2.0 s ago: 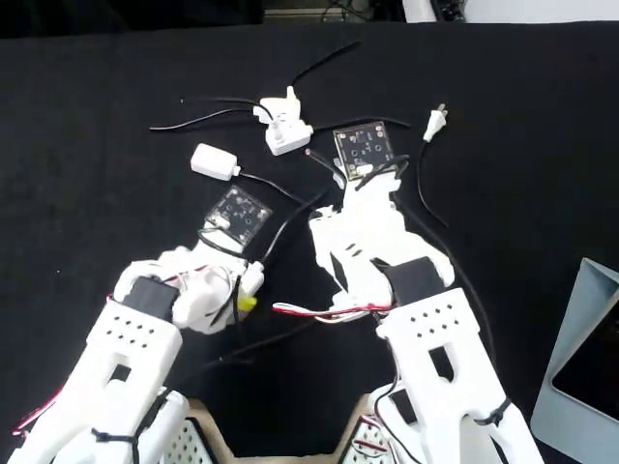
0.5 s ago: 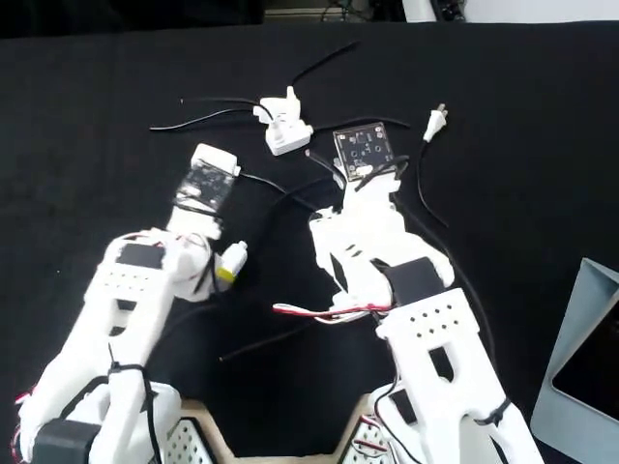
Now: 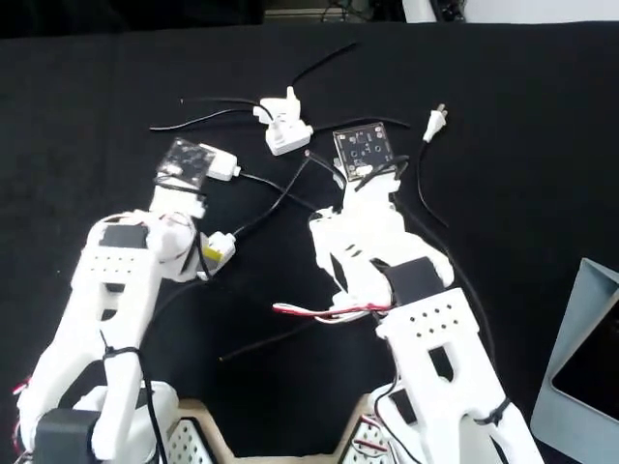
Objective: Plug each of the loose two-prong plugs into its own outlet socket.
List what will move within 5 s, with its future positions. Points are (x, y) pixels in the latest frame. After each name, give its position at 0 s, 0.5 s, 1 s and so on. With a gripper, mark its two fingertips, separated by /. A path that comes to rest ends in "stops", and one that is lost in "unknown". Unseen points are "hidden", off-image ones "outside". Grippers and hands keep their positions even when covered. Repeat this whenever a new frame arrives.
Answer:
white outlet socket with black cord: (215, 254) (217, 254) (250, 270) (257, 268) hidden hidden hidden hidden hidden hidden hidden
left gripper: (201, 246)/(220, 258) (210, 248)/(235, 268) (241, 260)/(264, 275) (236, 261)/(259, 276) (182, 274)/(217, 282) (138, 285)/(184, 287) stops
right gripper: (330, 212)/(348, 207) (330, 213)/(348, 208) (338, 212)/(356, 208) (333, 217)/(351, 212) (288, 248)/(303, 239) (250, 273)/(264, 260) (246, 268)/(259, 255) (246, 264)/(260, 251) (247, 264)/(260, 252) (245, 266)/(259, 253) (254, 236)/(268, 224)

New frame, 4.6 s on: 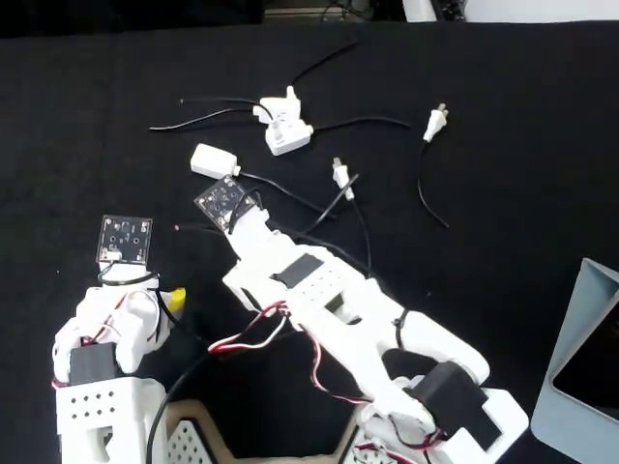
white two-prong plug with black cord: (341, 178) (341, 178) (341, 178) (341, 178) (341, 178) (341, 178) (341, 178) hidden hidden (312, 218) (315, 230)
right gripper: (245, 266)/(258, 253) (256, 228)/(270, 217) (274, 189)/(289, 179) (318, 142)/(335, 134) (317, 143)/(336, 135) (323, 162)/(347, 153) (332, 175)/(354, 167) (327, 152)/(345, 147) (312, 160)/(328, 159) (305, 215)/(320, 221) (309, 227)/(325, 230)

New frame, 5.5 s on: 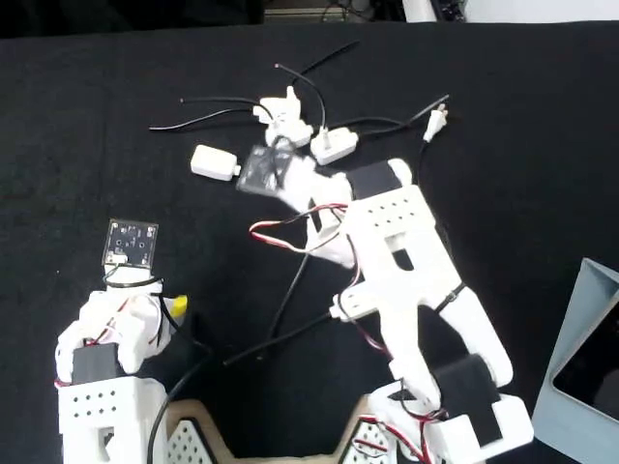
right gripper: (314, 241)/(324, 227) (318, 258)/(317, 239) (311, 273)/(309, 249) (311, 276)/(308, 252) (305, 260)/(307, 241) (299, 245)/(306, 229) (293, 230)/(306, 218) (303, 235)/(315, 223) (296, 234)/(308, 222) stops

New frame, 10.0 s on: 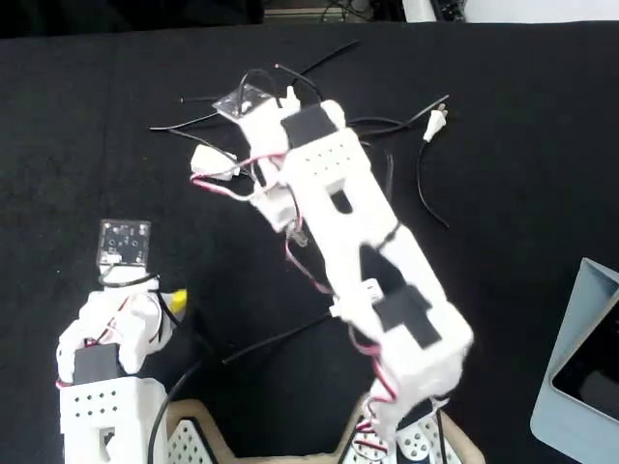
white outlet socket with black cord: (358, 301) hidden hidden hidden (358, 301) (358, 301) (358, 301) hidden (234, 254) (232, 253) (228, 251)
left gripper: (138, 288)/(185, 291) (114, 238)/(167, 222) (153, 221)/(206, 216) (178, 220)/(232, 226) (185, 236)/(237, 244) (266, 288)/(301, 319) (305, 305)/(330, 337) (300, 303)/(317, 319) (237, 275)/(254, 290) (210, 262)/(227, 277) (209, 242)/(228, 252)
right gripper: (281, 227)/(294, 216) (245, 236)/(258, 224) (237, 258)/(251, 246) (253, 255)/(267, 243) (315, 220)/(332, 212) (404, 187)/(423, 186) (404, 187)/(423, 186) (404, 187)/(423, 186) (395, 188)/(413, 186) (390, 188)/(409, 186) (380, 190)/(399, 186)

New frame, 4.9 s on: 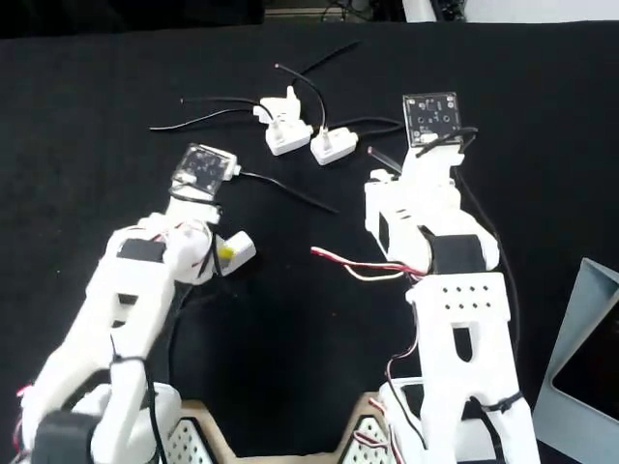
white outlet socket with black cord: (232, 254) (210, 240) (211, 239) (220, 246) (236, 258) (241, 262) (241, 261) (241, 261) (242, 262) (243, 261) (279, 208)
left gripper: (213, 245)/(232, 254) (192, 234)/(212, 241) (199, 239)/(225, 249) (208, 246)/(236, 260) (220, 255)/(246, 274) (179, 258)/(216, 271) (140, 273)/(187, 279) (135, 284)/(183, 289) stops
right gripper: (389, 188)/(407, 186) (347, 194)/(365, 189) (333, 202)/(351, 196) (342, 201)/(360, 195) (366, 194)/(384, 190) (343, 207)/(360, 201) (287, 237)/(302, 227) (252, 253)/(265, 241) (244, 258)/(257, 246) (241, 257)/(254, 244) (279, 204)/(294, 194)

